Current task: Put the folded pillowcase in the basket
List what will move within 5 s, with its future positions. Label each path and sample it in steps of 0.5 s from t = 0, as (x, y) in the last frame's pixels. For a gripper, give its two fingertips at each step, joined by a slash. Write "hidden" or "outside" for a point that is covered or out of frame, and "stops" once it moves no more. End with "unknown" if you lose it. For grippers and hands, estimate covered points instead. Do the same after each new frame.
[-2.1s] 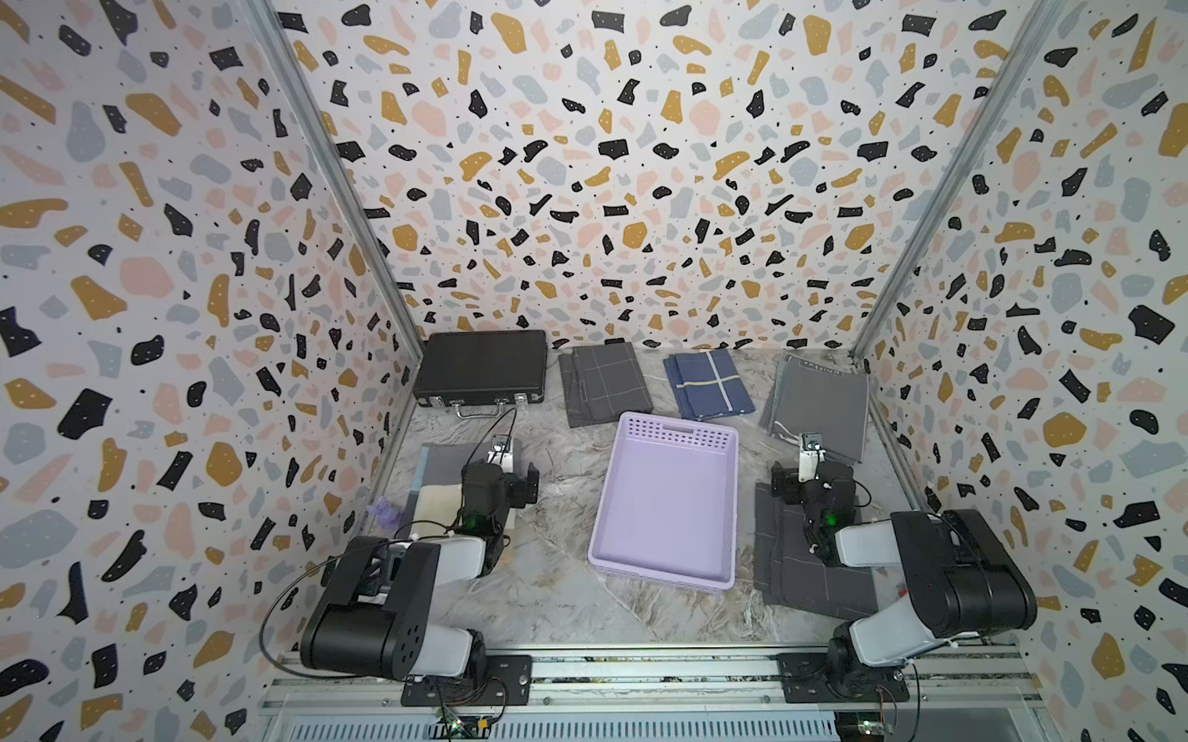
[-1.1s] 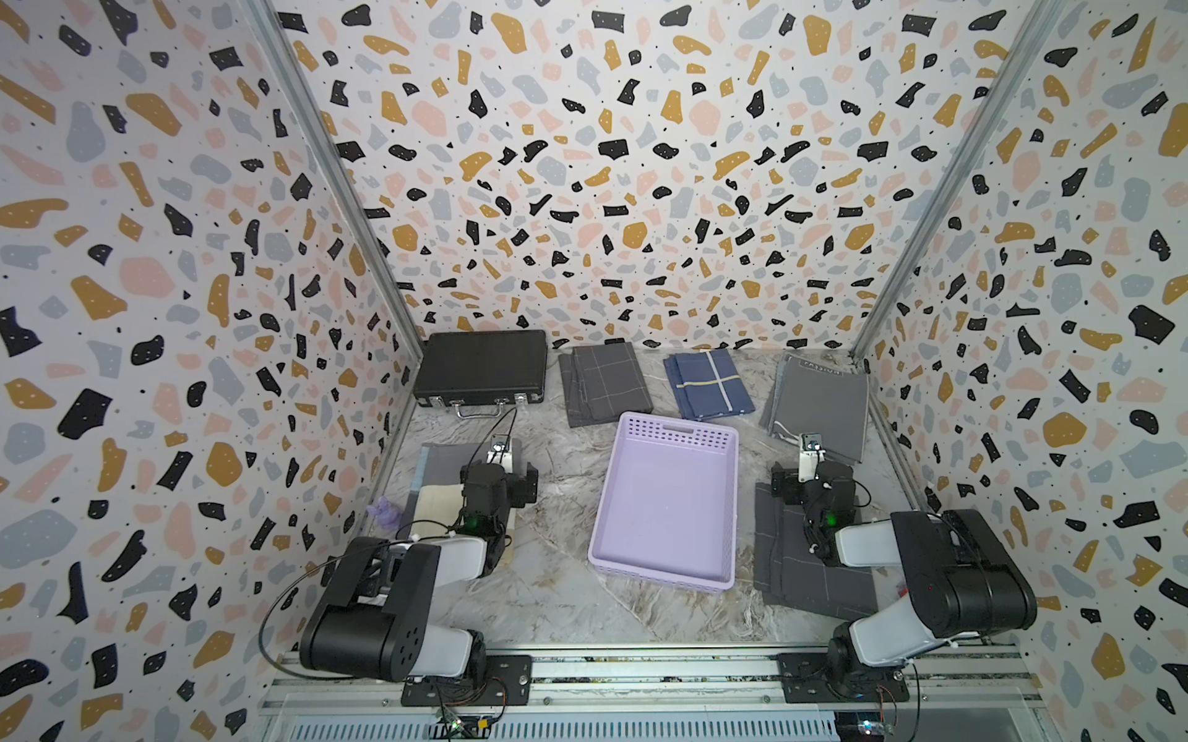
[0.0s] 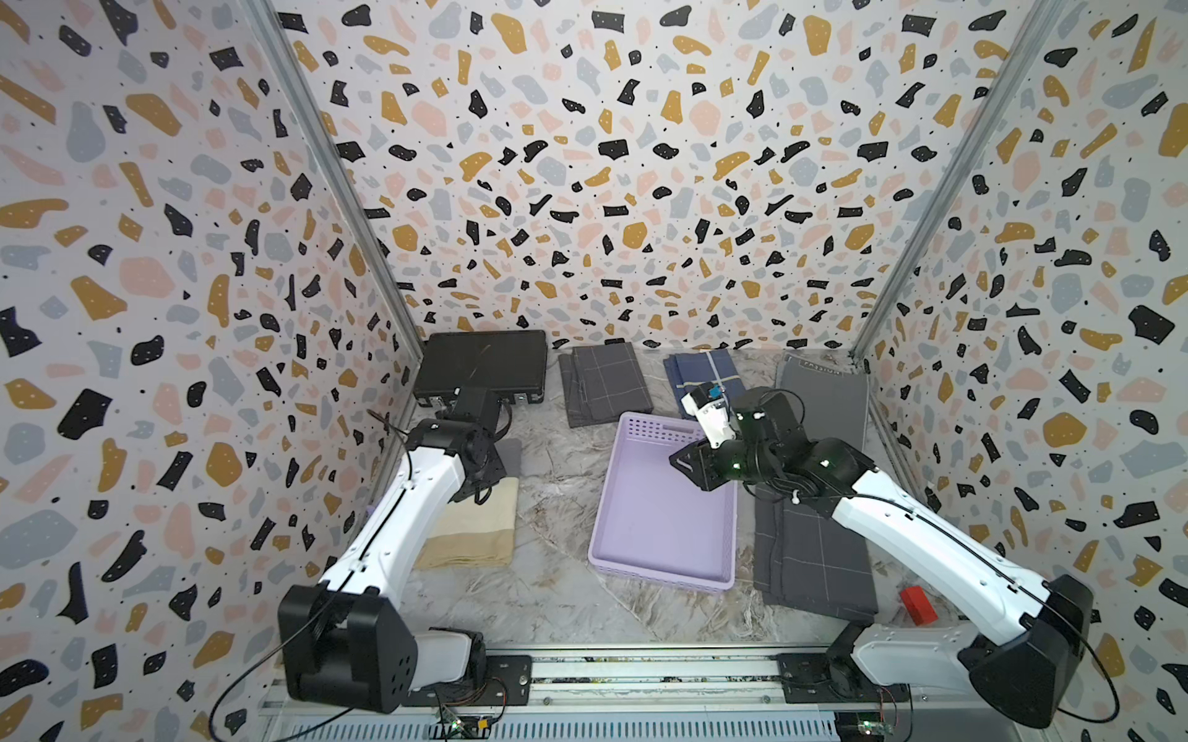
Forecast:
beige and grey striped pillowcase: (458, 505) (458, 505) (466, 508) (487, 517) (488, 514) (488, 514) (488, 514) (490, 517) (516, 507) (531, 505) (529, 505)
lilac plastic basket: (666, 503) (666, 503) (666, 503) (666, 503) (666, 503) (666, 503) (672, 503) (672, 503) (693, 496) (704, 497) (704, 499)
robot's left gripper: (462, 486)/(479, 479) (470, 527)/(490, 514) (512, 549)/(532, 533) (552, 543)/(570, 526) (530, 487)/(564, 461) (443, 505)/(479, 477) (420, 514)/(458, 488) (422, 515)/(459, 489) (433, 519)/(468, 493) (445, 511)/(478, 489) (459, 498)/(483, 483)
robot's right gripper: (671, 458)/(680, 455) (626, 514)/(637, 507) (623, 506)/(637, 498) (630, 503)/(645, 494) (605, 494)/(623, 481) (530, 508)/(555, 487) (546, 531)/(570, 513) (547, 543)/(550, 541) (581, 511)/(581, 511) (594, 517)/(594, 517) (588, 522)/(588, 522)

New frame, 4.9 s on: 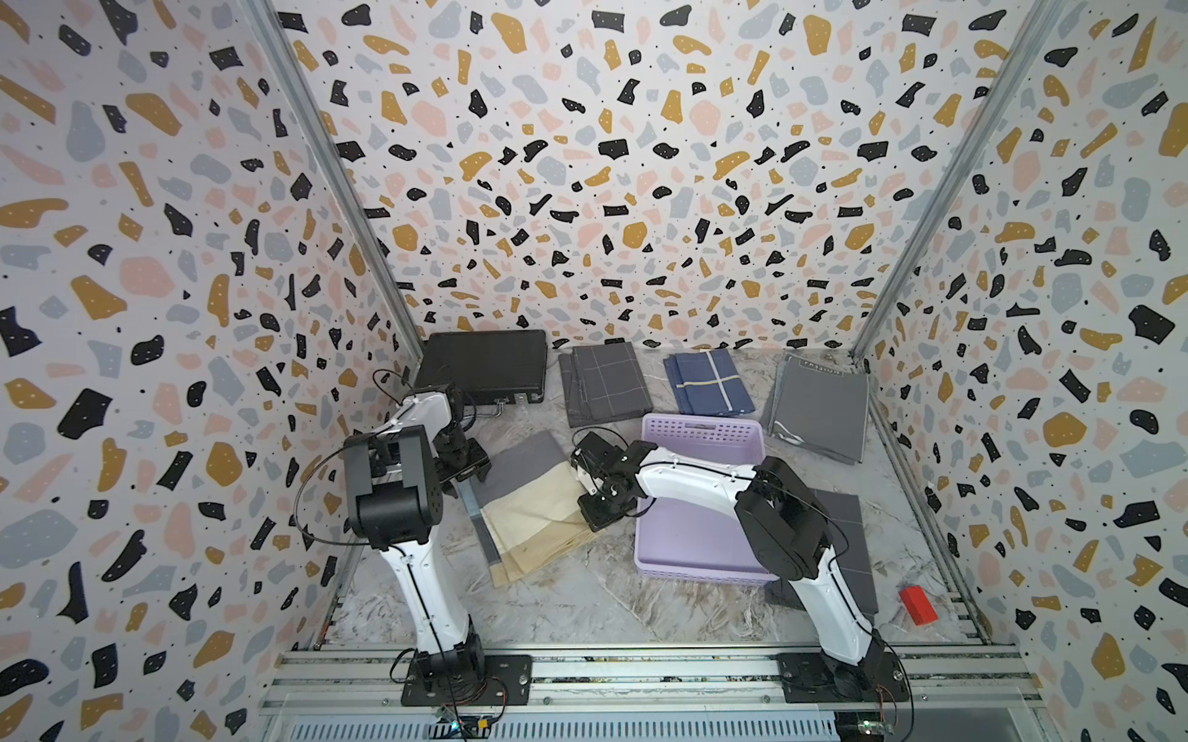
beige and grey striped pillowcase: (529, 505) (525, 505) (529, 505) (534, 510) (567, 495) (635, 484) (709, 492) (704, 508) stops
robot's left gripper: (458, 497)/(483, 482) (457, 496)/(481, 483) (475, 488)/(476, 488) (478, 491)/(478, 490) (509, 461)/(509, 461) (640, 424)/(641, 424) (682, 441)/(683, 441) (666, 451)/(683, 450) (641, 436)/(668, 436) (613, 505)/(638, 507) (614, 485)/(641, 487)
robot's right gripper: (588, 522)/(588, 522) (588, 525)/(588, 524) (588, 519)/(588, 519) (587, 526)/(587, 526) (596, 502)/(597, 502) (706, 508)/(706, 508) (754, 521)/(754, 521) (738, 533)/(753, 533) (741, 516)/(767, 515) stops

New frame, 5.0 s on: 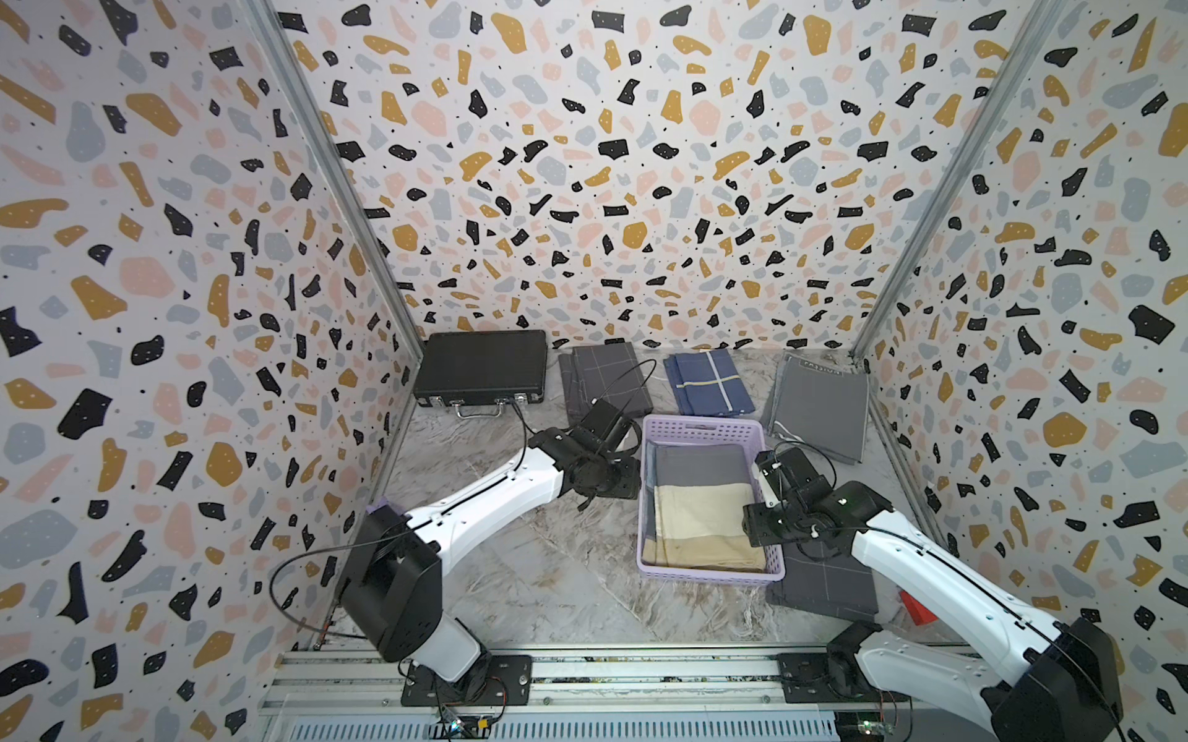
beige and grey striped pillowcase: (704, 508) (704, 508) (687, 514) (633, 531) (597, 526) stops
lilac plastic basket: (705, 501) (707, 501) (689, 506) (634, 522) (594, 517) stops
dark grey checked pillowcase: (817, 551) (817, 551) (817, 551) (813, 551) (813, 551) (813, 551) (783, 535) (772, 530) (767, 529) (757, 527) (754, 529)
robot's left gripper: (614, 485)/(641, 487) (627, 501)/(652, 502) (623, 511)/(625, 511) (562, 514)/(564, 514) (521, 522)/(527, 523) (505, 515)/(528, 518) (577, 480)/(602, 482) (637, 476)/(662, 480) (705, 494)/(734, 501) (699, 481)/(727, 485) (705, 479)/(735, 480)
robot's right gripper: (742, 524)/(771, 523) (741, 520)/(771, 518) (739, 519)/(766, 517) (731, 512)/(757, 510) (732, 512)/(761, 510) (766, 511)/(800, 520) (748, 503)/(773, 516) (730, 479)/(753, 498) (796, 518)/(825, 542) (782, 539)/(804, 559) (777, 543)/(799, 564)

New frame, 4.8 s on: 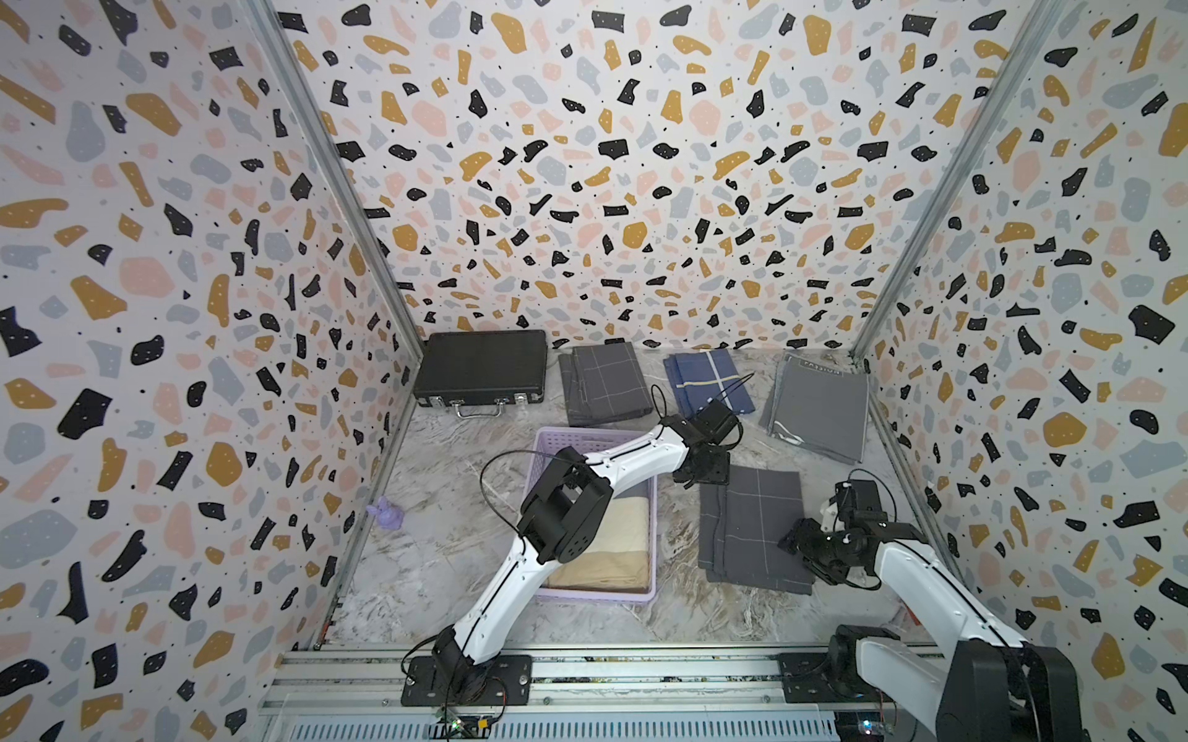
dark grey checked pillowcase: (754, 529) (754, 529) (750, 527) (746, 525) (742, 523) (745, 515) (741, 518) (738, 520) stops
robot's left gripper: (697, 477)/(726, 479) (714, 479)/(743, 479) (728, 484)/(729, 484) (713, 480)/(713, 480) (707, 479)/(707, 479) (707, 474)/(707, 474) (702, 483)/(716, 485) (699, 482)/(714, 483) (702, 468)/(727, 468) (685, 468)/(722, 472) (699, 476)/(722, 478)
robot's right gripper: (778, 543)/(800, 564) (776, 543)/(798, 564) (778, 553)/(801, 576) (786, 550)/(815, 576) (783, 563)/(790, 570) (787, 543)/(788, 544) (782, 550)/(783, 551) (781, 554)/(782, 555) stops

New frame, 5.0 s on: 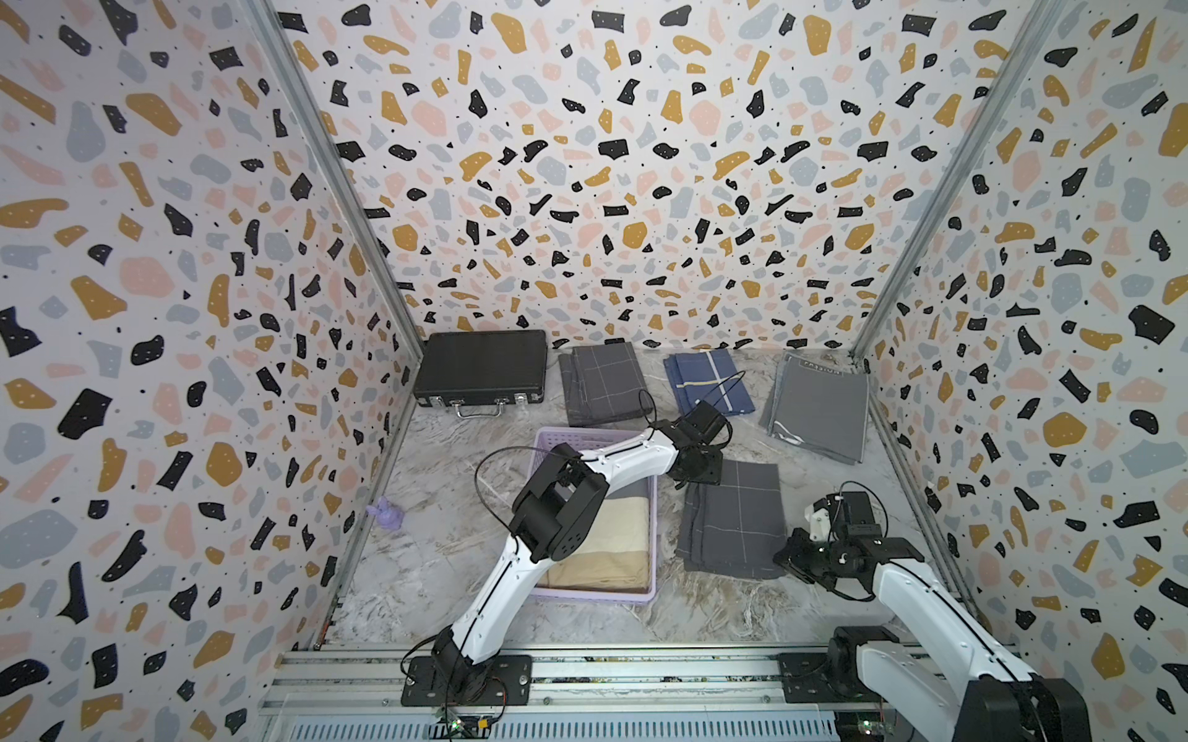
dark grey checked pillowcase: (731, 519) (735, 521) (715, 497) (642, 487) (598, 500) (592, 511) (592, 513) stops
robot's left gripper: (699, 476)/(722, 478) (719, 483)/(721, 483) (721, 450)/(723, 450) (612, 432)/(614, 432) (579, 456)/(580, 456) (578, 465)/(580, 465) (578, 470)/(579, 470) (559, 471)/(591, 472) (548, 438)/(584, 436) (577, 461)/(578, 461) (594, 476)/(611, 478)
robot's right gripper: (774, 559)/(775, 560) (774, 558)/(775, 559) (771, 508)/(772, 509) (672, 523)/(673, 523) (636, 531)/(638, 531) (624, 546)/(625, 546) (629, 544)/(631, 544) (620, 552)/(640, 550) (660, 528)/(684, 525) (784, 464)/(784, 464) (804, 404)/(804, 404)

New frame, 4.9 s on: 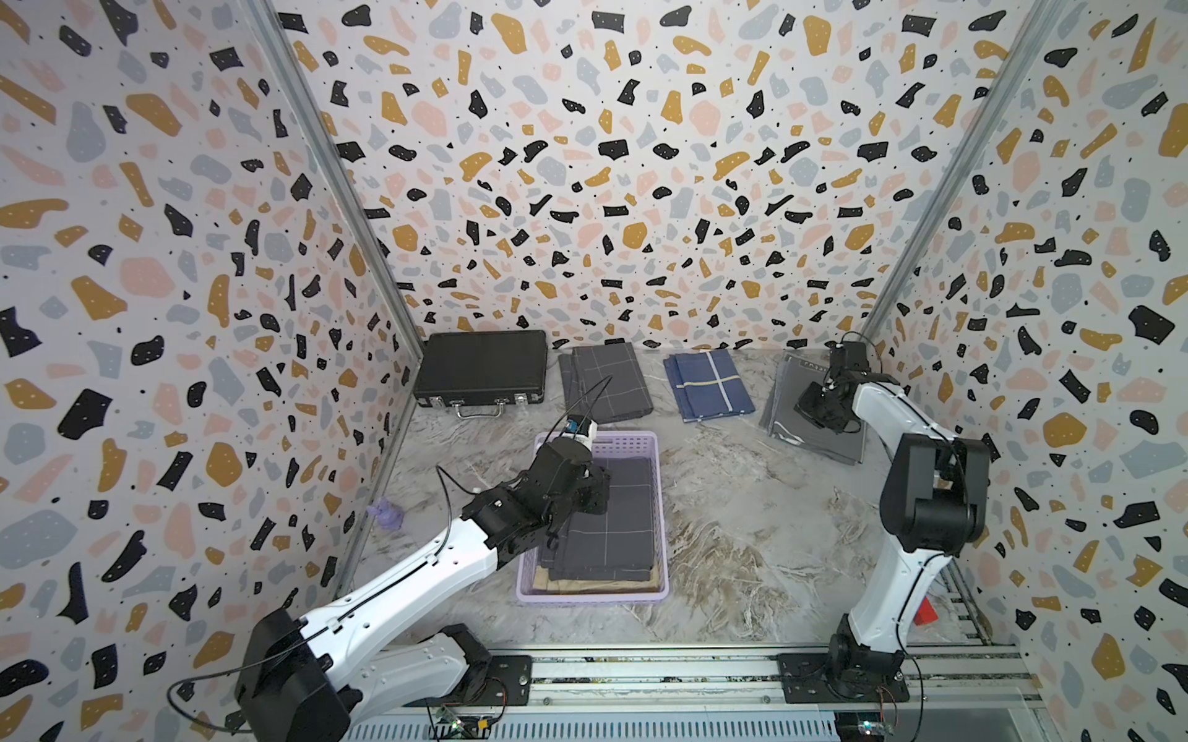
grey pillowcase with white trim: (817, 408) (806, 425) (791, 475) (780, 516) (771, 522) (757, 525) (757, 539) (757, 542) (748, 532) (736, 526) (733, 526)
robot's left gripper: (594, 472)/(610, 474) (594, 486)/(613, 487) (605, 499)/(623, 499) (658, 486)/(679, 487) (700, 480)/(732, 485) (686, 479)/(723, 483) (691, 481)/(730, 485) (693, 483)/(723, 487) (705, 481)/(707, 481) (698, 463)/(699, 463) (697, 468)/(699, 468)
robot's right gripper: (807, 412)/(807, 412) (788, 412)/(788, 412) (771, 494)/(771, 494) (759, 543)/(759, 543) (774, 529)/(774, 529) (739, 533)/(739, 533) (748, 557)/(752, 560) (766, 548)/(779, 554) (768, 549)/(791, 559) (780, 555)/(811, 570) (775, 576)/(775, 576)

